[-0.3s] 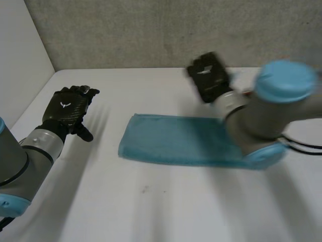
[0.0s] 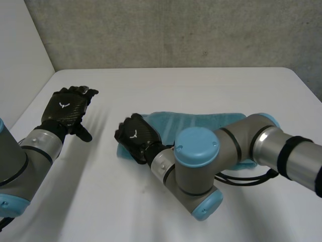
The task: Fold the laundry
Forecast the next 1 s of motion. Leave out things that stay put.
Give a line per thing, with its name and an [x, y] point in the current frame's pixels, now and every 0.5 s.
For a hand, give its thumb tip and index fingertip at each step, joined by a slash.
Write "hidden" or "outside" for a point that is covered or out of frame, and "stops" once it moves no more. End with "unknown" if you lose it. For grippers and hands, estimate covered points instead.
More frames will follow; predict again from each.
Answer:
left hand: [90, 139]/[97, 92] [132, 135]/[148, 88] [136, 149]/[147, 109]
right hand: [124, 145]/[117, 137] [234, 149]/[225, 105] [247, 155]/[245, 142]

